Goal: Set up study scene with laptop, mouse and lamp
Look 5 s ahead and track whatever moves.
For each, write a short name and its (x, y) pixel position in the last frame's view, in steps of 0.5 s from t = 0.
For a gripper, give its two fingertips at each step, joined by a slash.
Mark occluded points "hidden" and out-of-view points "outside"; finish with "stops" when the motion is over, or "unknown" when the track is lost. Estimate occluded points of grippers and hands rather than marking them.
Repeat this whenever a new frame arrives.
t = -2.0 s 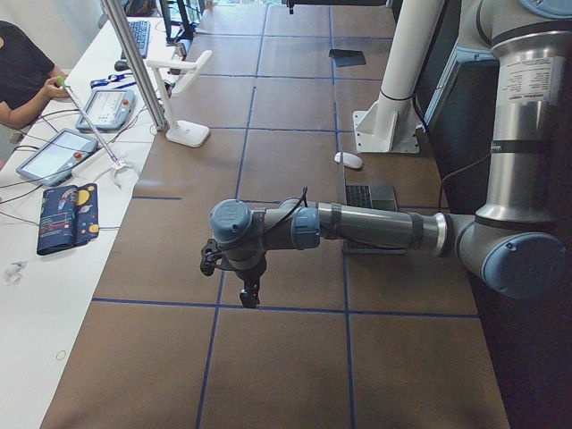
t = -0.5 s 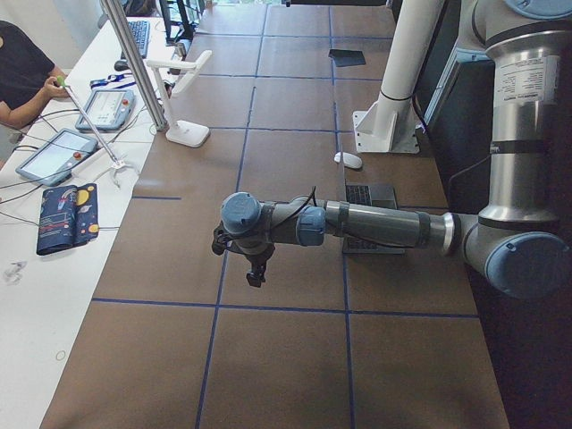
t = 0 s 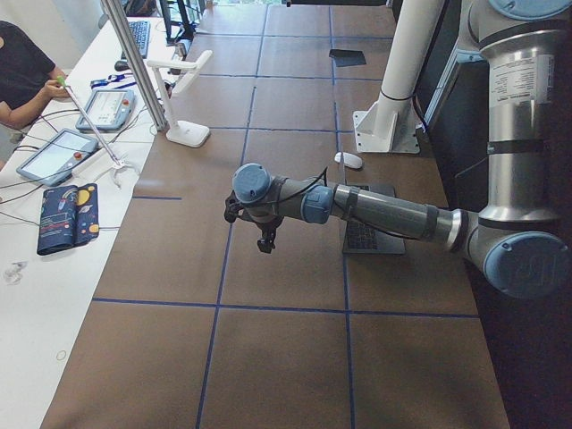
grey laptop: (370, 216) (370, 216) (370, 216) (370, 216) (370, 216) (370, 216) (368, 217) (365, 219) (361, 221) (332, 204) (300, 186)
robot's left gripper: (272, 247)/(280, 219) (300, 214)/(300, 187) (323, 198)/(313, 174) (334, 184)/(315, 166) (348, 175)/(326, 162) (350, 181)/(326, 173) (353, 185)/(330, 178) (344, 185)/(339, 184) (339, 180)/(338, 180) (307, 178)/(305, 178) (263, 162)/(262, 161)

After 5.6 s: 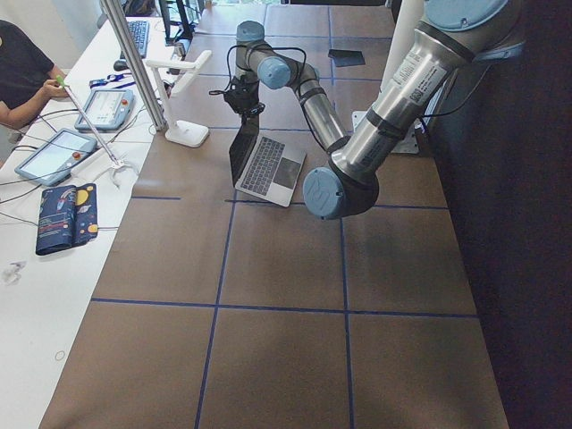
grey laptop: (265, 166) (263, 150) (262, 134) (261, 129) stops
robot's left gripper: (246, 126)/(245, 125) (250, 97)/(249, 97) (246, 94)/(245, 94) (242, 95)/(241, 95) (239, 96)/(237, 96) (236, 95)/(228, 93) (243, 96)/(230, 93) (249, 101)/(235, 96) (261, 106)/(245, 99) (280, 108)/(264, 101) (287, 106)/(271, 99)
robot's right gripper: (288, 5)/outside (288, 5)/outside (289, 6)/outside (289, 6)/outside (289, 6)/(286, 0) (289, 8)/(286, 2) (290, 22)/(287, 17) (304, 42)/(305, 36) (323, 47)/(324, 40) (331, 49)/(333, 43) (335, 51)/(337, 45)

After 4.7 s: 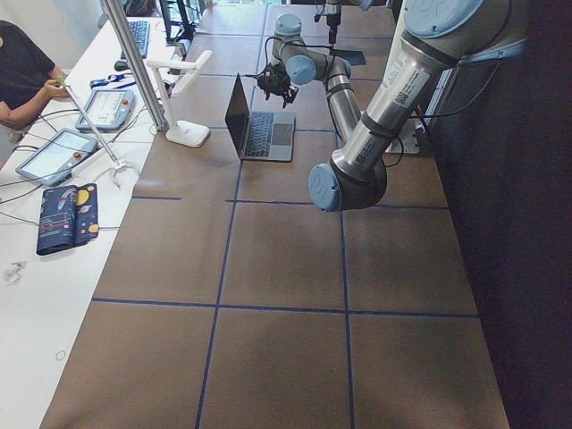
black mouse pad: (348, 57) (348, 57) (348, 57) (344, 61) (324, 71) (304, 82) (287, 90) (280, 90) (273, 91) stops
robot's left gripper: (284, 107)/(269, 100) (287, 107)/(272, 100) (287, 109)/(272, 102) (302, 117)/(283, 104) (326, 130)/(312, 115) (339, 138)/(328, 122) (339, 141)/(330, 125) (340, 142)/(332, 125) (346, 154)/(344, 138) (345, 162)/(349, 148) (340, 163)/(346, 149)
robot's right gripper: (333, 50)/(335, 44) (337, 52)/(339, 46) (339, 53)/(339, 50) (336, 55)/(336, 55) (319, 62)/(319, 62) (296, 73)/(296, 73) (279, 81)/(279, 81) (269, 81)/(269, 81) (266, 80)/(268, 78) (263, 75)/(269, 71) (263, 69)/(269, 66)

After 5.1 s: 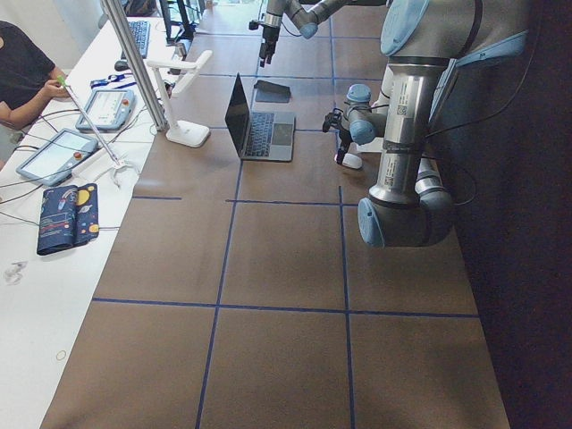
white mouse: (349, 160) (349, 160) (348, 158) (346, 152) (343, 145) (334, 134) (320, 120) (306, 107) (294, 100) (281, 94) (271, 89)
robot's left gripper: (340, 164)/(346, 149) (342, 166)/(349, 151) (346, 166)/(353, 151) (347, 166)/(353, 154) (345, 159)/(349, 149) (334, 138)/(338, 128) (318, 124)/(321, 115) (305, 112)/(307, 103) (286, 96)/(287, 87) (275, 92)/(275, 84) (271, 94)/(272, 86)
robot's right gripper: (263, 69)/(269, 65) (263, 68)/(269, 65) (263, 68)/(269, 65) (263, 68)/(269, 65) (263, 68)/(269, 65) (262, 59)/(267, 56) (261, 46)/(266, 43) stops

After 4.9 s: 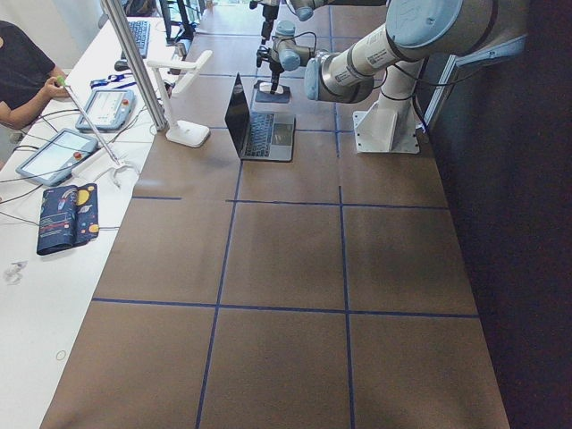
robot's left gripper: (272, 94)/(272, 86) (270, 94)/(270, 85) (270, 91)/(271, 78) (270, 81)/(271, 67) (273, 77)/(274, 62) (276, 89)/(277, 72) (272, 110)/(275, 93) (259, 139)/(264, 121) (236, 185)/(245, 167) (215, 248)/(228, 226) (215, 308)/(231, 279)
robot's right gripper: (264, 46)/(268, 42) (266, 46)/(269, 42) (266, 46)/(270, 42) (265, 47)/(269, 42) (263, 44)/(267, 39) (260, 37)/(265, 33) (259, 26)/(264, 23) (263, 16)/(265, 11) (269, 8)/(268, 1) (272, 9)/(272, 1) (280, 10)/(279, 3)

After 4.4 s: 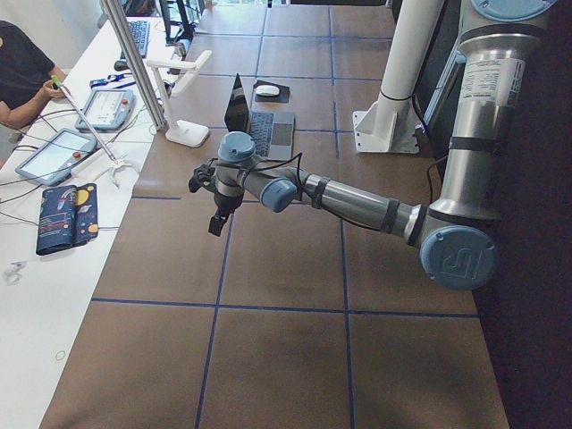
robot's left gripper: (218, 235)/(231, 213) (213, 293)/(229, 266) (220, 319)/(232, 287) (227, 312)/(235, 280) (238, 318)/(244, 286) (240, 307)/(246, 275) (246, 312)/(252, 280) (263, 319)/(266, 286) stops
robot's right gripper: (271, 9)/(271, 1) (278, 10)/(277, 2) (291, 9)/(289, 1) (295, 7)/outside (292, 8)/(291, 0) (292, 11)/(289, 4) (286, 9)/(285, 2) (286, 5)/outside (290, 6)/outside stops

